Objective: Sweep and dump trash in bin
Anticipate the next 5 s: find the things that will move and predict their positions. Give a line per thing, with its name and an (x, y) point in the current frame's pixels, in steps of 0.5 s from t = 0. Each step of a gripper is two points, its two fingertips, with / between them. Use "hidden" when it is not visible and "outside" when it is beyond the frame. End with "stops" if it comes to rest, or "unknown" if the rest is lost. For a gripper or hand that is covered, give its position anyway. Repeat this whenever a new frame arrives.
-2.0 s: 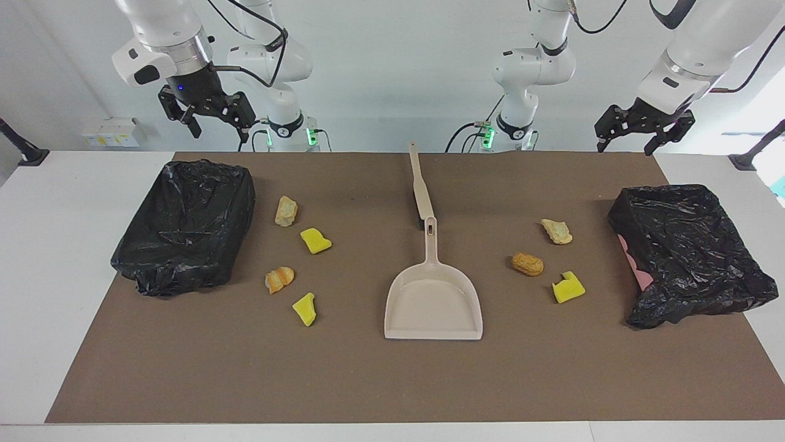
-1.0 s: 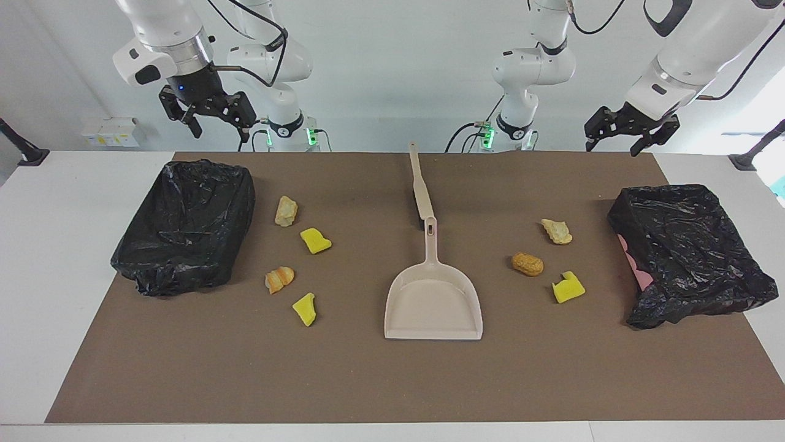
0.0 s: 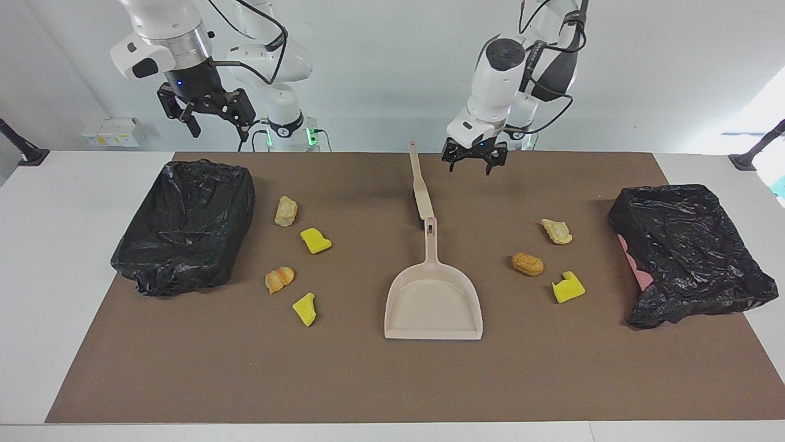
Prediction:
beige dustpan: (433, 296) (433, 296) (433, 296) (433, 296) (433, 296) (433, 296) (435, 297) (427, 298) (408, 285) (391, 277) (383, 278)
beige hand brush: (421, 190) (421, 190) (421, 190) (421, 190) hidden hidden hidden (454, 195) (491, 209) (554, 231) (590, 238)
robot's left gripper: (452, 170)/(485, 173) (410, 183)/(439, 183) (404, 180)/(432, 180) (403, 175)/(425, 174) (410, 173)/(425, 172) (411, 172)/(425, 171) (416, 169)/(423, 168) (434, 167)/(442, 166) (477, 184)/(485, 183) (533, 208)/(541, 205) (577, 218)/(585, 216)
robot's right gripper: (199, 134)/(244, 139) (233, 169)/(277, 171) (315, 215)/(356, 217) (381, 254)/(419, 256) (416, 262)/(452, 262) (418, 253)/(450, 253) (421, 251)/(433, 250) (406, 256)/(417, 253) (362, 246)/(371, 238) (338, 260)/(342, 250) (334, 272)/(336, 262)

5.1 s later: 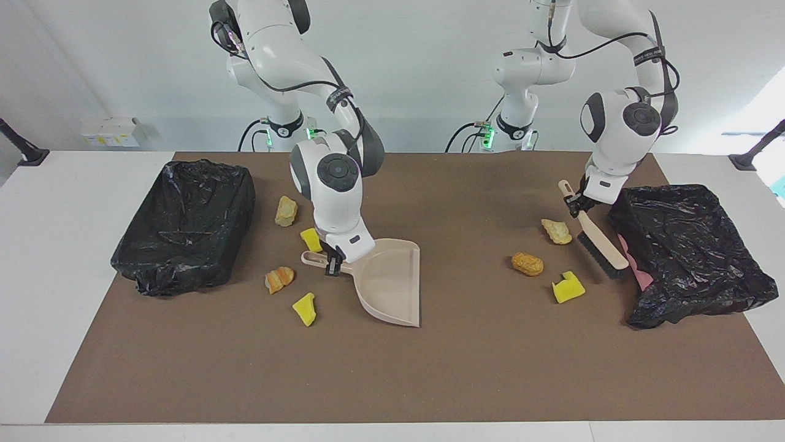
beige dustpan: (383, 280) (381, 279) (380, 277) (379, 273) (378, 271) (377, 268) (377, 266) stops
beige hand brush: (596, 237) (561, 229) (520, 236) (499, 250) (537, 256) (592, 266) (587, 271) (534, 275) (493, 266) (453, 250) (415, 236)
small croissant piece: (557, 231) (539, 243) (512, 260) (485, 275) (483, 275) (483, 275) (483, 275) (483, 275) (448, 261) (424, 250) (391, 247)
brown bread roll: (527, 264) (523, 268) (516, 278) (507, 302) (507, 302) (507, 302) (507, 302) (507, 302) (465, 292) (425, 284) (363, 271)
yellow sponge piece: (568, 289) (568, 289) (568, 289) (568, 289) (568, 289) (568, 289) (552, 286) (512, 281) (471, 272) (431, 262) (395, 254)
robot's left gripper: (574, 215)/(581, 212) (549, 198)/(555, 195) (495, 223)/(501, 219) (469, 233)/(475, 230) (514, 232)/(522, 230) (582, 237)/(591, 236) (579, 248)/(588, 248) (529, 248)/(539, 250) (494, 240)/(503, 243) (445, 225)/(453, 226) (406, 215)/(414, 216)

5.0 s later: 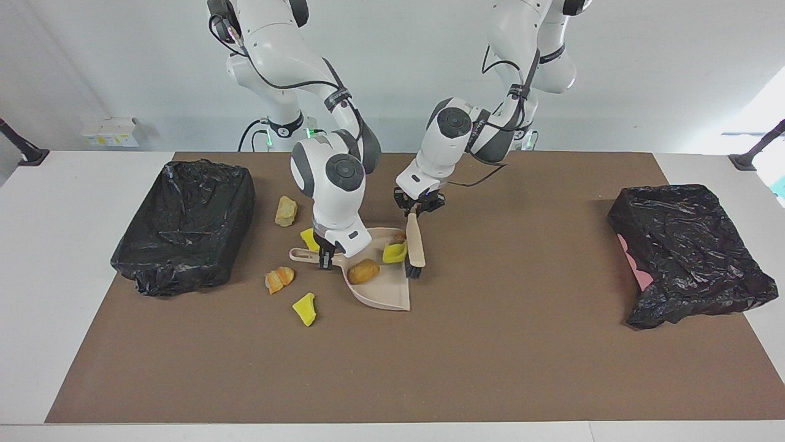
beige dustpan: (370, 266) (370, 266) (370, 266) (346, 265) (289, 243) (227, 205) (187, 191) (159, 189) (158, 186) (145, 177) (150, 172)
beige hand brush: (415, 236) (418, 243) (433, 225) (435, 199) (439, 188) stops
small croissant piece: (391, 247) (383, 248) (383, 248) (362, 246) (313, 223) (254, 186) (213, 174) (185, 176) (207, 182) stops
brown bread roll: (363, 271) (361, 260) (361, 260) (337, 257) (281, 234) (219, 196) (180, 182) (154, 180) (186, 187) (199, 193) (197, 198)
yellow sponge piece: (395, 253) (385, 270) (385, 270) (362, 268) (306, 247) (243, 207) (203, 194) (176, 196) (199, 212) stops
robot's left gripper: (406, 215)/(414, 216) (405, 217)/(413, 218) (418, 202)/(426, 201) (422, 170)/(429, 170) (427, 165)/(435, 165) (425, 171)/(444, 169) (440, 189)/(468, 184) (475, 216)/(506, 210) (525, 212)/(561, 210) (578, 201)/(615, 202) (592, 185)/(632, 185)
robot's right gripper: (323, 266)/(324, 255) (323, 266)/(324, 255) (323, 266)/(324, 256) (309, 269)/(311, 259) (235, 244)/(239, 232) (165, 195)/(170, 184) (116, 177)/(120, 168) (94, 173)/(99, 163) (102, 157)/(108, 148) (90, 146)/(95, 137) (88, 137)/(94, 128)

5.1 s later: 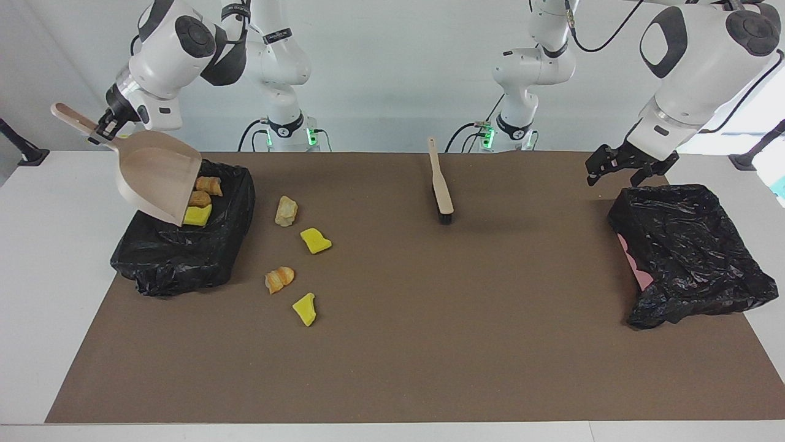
beige dustpan: (151, 172) (204, 203) (298, 261) (366, 287) (429, 288) (450, 285) stops
robot's left gripper: (592, 182)/(633, 182) (598, 173)/(639, 173) (595, 171)/(636, 171) (593, 171)/(634, 171) (591, 172)/(632, 173) (584, 176)/(626, 178) (569, 201)/(609, 203) (560, 226)/(600, 229) (541, 256)/(579, 257) (485, 263)/(521, 265) (437, 252)/(472, 254)
robot's right gripper: (94, 141)/(100, 131) (145, 171)/(153, 163) (250, 215)/(261, 209) (337, 237)/(349, 234) (409, 237)/(420, 236) (429, 239)/(440, 237) (435, 238)/(446, 237) (434, 241)/(449, 240) (420, 221)/(454, 218) (389, 193)/(425, 192) (406, 175)/(438, 170)

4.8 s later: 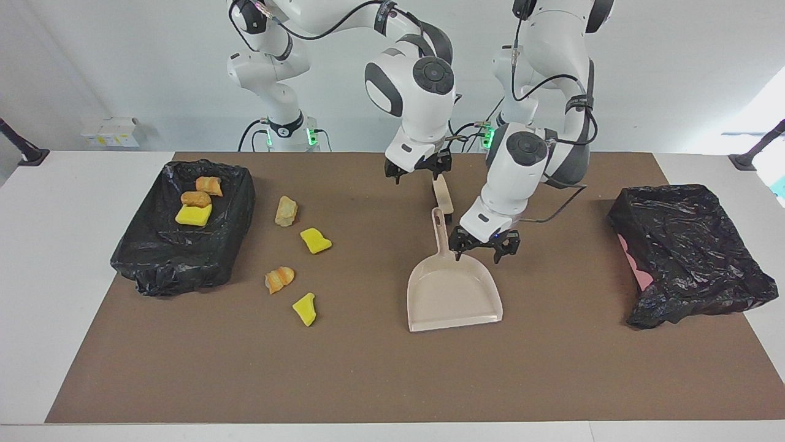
beige dustpan: (453, 289) (453, 289) (453, 289) (453, 289) (455, 291) (490, 301) (531, 293) (534, 287) (512, 267) (479, 251) (451, 239)
beige hand brush: (440, 188) (440, 188) (440, 188) (440, 188) (440, 186) (443, 185) (407, 169) (334, 174) (295, 182) (285, 186) (296, 202)
pale bread chunk: (286, 211) (286, 211) (286, 211) (286, 211) (286, 211) (286, 211) (286, 211) (286, 211) (286, 211) (287, 213) (299, 225)
robot's left gripper: (458, 258)/(493, 261) (426, 252)/(460, 253) (430, 248)/(463, 247) (432, 242)/(454, 241) (439, 242)/(450, 241) (469, 249)/(481, 248) (520, 237)/(533, 239) (550, 235)/(563, 241) (553, 232)/(562, 242) (521, 233)/(526, 242) (492, 224)/(494, 234)
robot's right gripper: (399, 182)/(433, 178) (405, 163)/(435, 160) (415, 160)/(443, 156) (416, 161)/(440, 157) (422, 158)/(443, 154) (432, 156)/(440, 155) (407, 139)/(415, 139) (346, 141)/(354, 144) (308, 153)/(316, 158) (296, 152)/(303, 156) (311, 168)/(318, 172)

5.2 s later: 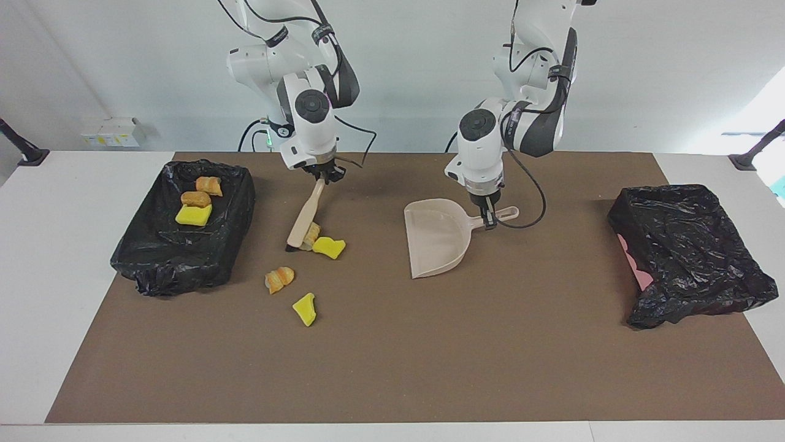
beige hand brush: (305, 214) (340, 224) (376, 207) (357, 207) (290, 234) (257, 263) (265, 272) (292, 282) (337, 264) (381, 233) (408, 215)
pale bread chunk: (309, 236) (350, 246) (399, 228) (413, 221) (413, 221) (413, 222) (412, 225) (414, 227) (415, 226) (419, 222) (430, 215)
yellow sponge piece: (329, 247) (375, 242) (425, 226) (437, 223) (437, 223) (437, 224) (437, 226) (438, 225) (438, 223) (441, 224) (449, 226)
small croissant piece: (280, 280) (280, 280) (280, 280) (280, 280) (280, 280) (280, 280) (284, 282) (307, 285) (348, 265) (393, 235) (428, 225)
yellow sponge piece: (304, 309) (304, 309) (304, 309) (304, 309) (304, 309) (304, 309) (304, 309) (315, 308) (358, 286) (406, 250) (439, 235)
robot's left gripper: (487, 220)/(489, 229) (476, 214)/(479, 223) (474, 214)/(478, 222) (474, 216)/(477, 224) (474, 216)/(477, 224) (474, 216)/(477, 224) (473, 216)/(478, 224) (472, 211)/(478, 218) stops
robot's right gripper: (319, 179)/(327, 182) (337, 191)/(346, 191) (379, 167)/(387, 165) (344, 165)/(353, 164) (281, 194)/(291, 195) (262, 220)/(272, 222) (269, 227)/(279, 228) (288, 243)/(298, 243) (320, 231)/(328, 228) (365, 194)/(372, 190) (383, 185)/(391, 181)

